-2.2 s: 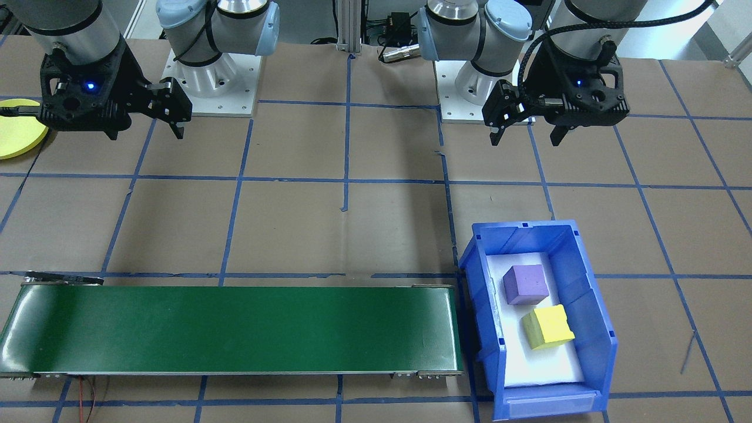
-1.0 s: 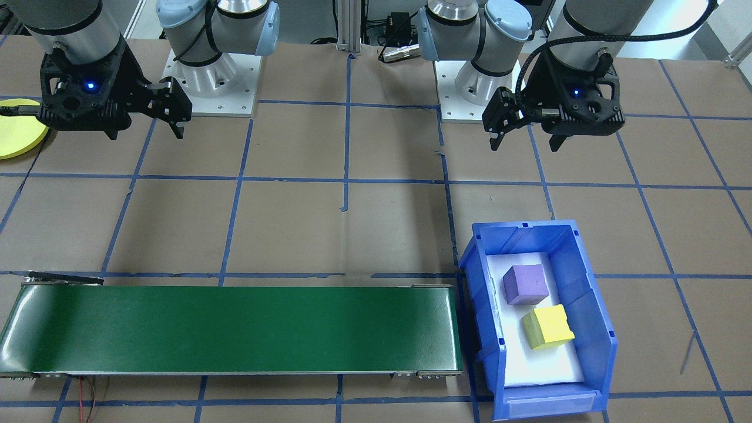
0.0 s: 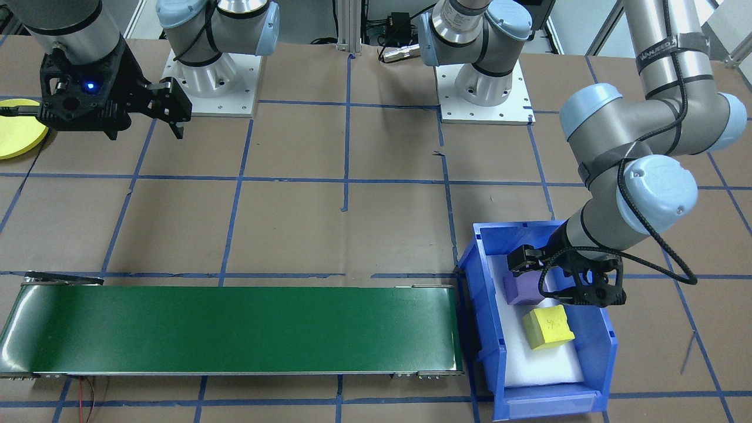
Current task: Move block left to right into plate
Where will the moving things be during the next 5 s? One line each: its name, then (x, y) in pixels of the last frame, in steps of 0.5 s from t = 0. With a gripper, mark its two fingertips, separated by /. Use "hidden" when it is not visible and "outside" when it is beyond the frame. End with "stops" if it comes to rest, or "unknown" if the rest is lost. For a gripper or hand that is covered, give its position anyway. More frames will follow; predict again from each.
purple block: (525, 284) (529, 280) (532, 276) (536, 272) (490, 293) (443, 315) (410, 325) (392, 325) (374, 324) (355, 324) (336, 324)
robot's left gripper: (558, 281)/(513, 280) (532, 285)/(515, 285) (538, 275)/(523, 276) (543, 263)/(526, 263) (462, 293)/(442, 291) (451, 320)/(403, 314) (449, 308)/(399, 300) (501, 298)/(446, 295) (583, 306)/(533, 313) (573, 311)/(528, 319) (557, 319)/(527, 324)
robot's right gripper: (178, 134)/(117, 135) (178, 134)/(117, 135) (178, 134)/(117, 135) (179, 134)/(117, 135) (179, 134)/(117, 135) (181, 143)/(121, 146) (196, 224)/(140, 231) (223, 287)/(173, 289) (244, 298)/(199, 297) (253, 300)/(211, 296) (260, 304)/(220, 300)

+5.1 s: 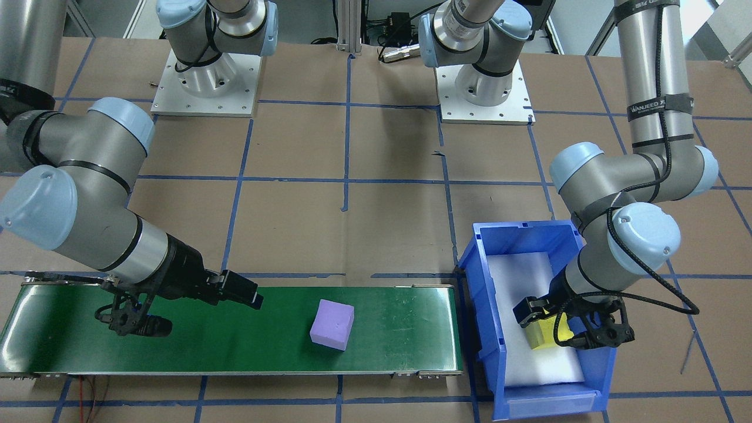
purple block: (333, 324) (314, 324) (294, 324) (277, 325) (260, 325) (243, 325) (229, 324) (152, 314) hidden hidden hidden
yellow block: (548, 327) (539, 315) (530, 304) (505, 302) (466, 309) (428, 316) (421, 319) (398, 320) (377, 320) (356, 320) (336, 320)
robot's left gripper: (553, 321)/(530, 325) (547, 325)/(536, 326) (549, 311)/(538, 312) (493, 275)/(479, 275) (448, 291)/(431, 290) (453, 311)/(404, 307) (478, 301)/(424, 298) (545, 227)/(488, 231) (552, 157)/(495, 160) (553, 147)/(496, 150) (553, 146)/(496, 149)
robot's right gripper: (260, 304)/(220, 300) (262, 306)/(223, 301) (260, 310)/(221, 304) (258, 317)/(219, 310) (259, 323)/(220, 316) (256, 329)/(217, 321) (222, 341)/(207, 340) (134, 317)/(114, 321) outside outside outside

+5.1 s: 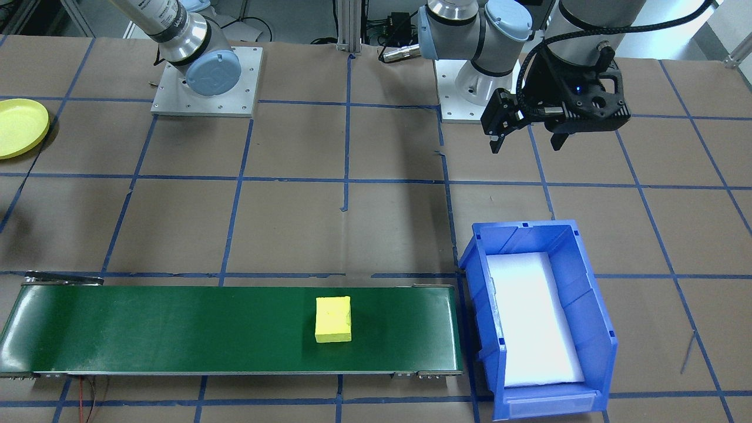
yellow block: (333, 320) (320, 320) (299, 320) (277, 320) (256, 320) (236, 320) (217, 320) (182, 319) (143, 316) (18, 266) hidden
robot's right gripper: outside outside (25, 254)/outside (156, 275)/(100, 280) (213, 283)/(164, 283) (224, 306)/(178, 306) (225, 311)/(179, 311) (223, 317)/(193, 316) (156, 312)/(127, 315) (34, 265)/(1, 269) outside

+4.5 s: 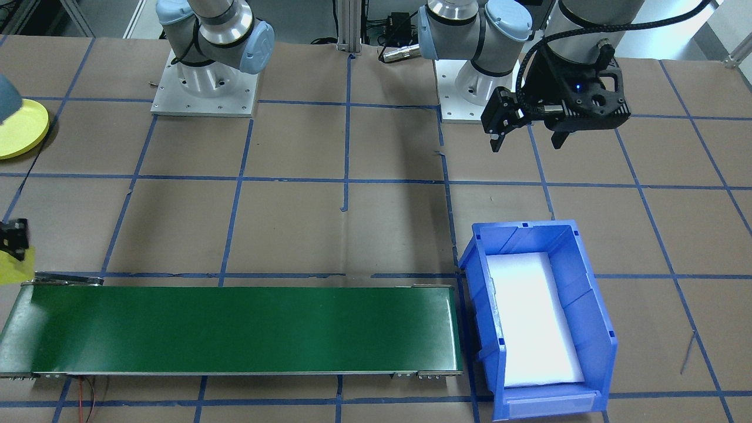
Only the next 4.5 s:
yellow block: (11, 263) hidden hidden hidden (14, 123) stops
robot's right gripper: (26, 259)/outside outside outside (10, 117)/outside outside outside (83, 178)/(14, 191) (197, 150)/(129, 162) (207, 147)/(141, 157) (205, 146)/(140, 156)

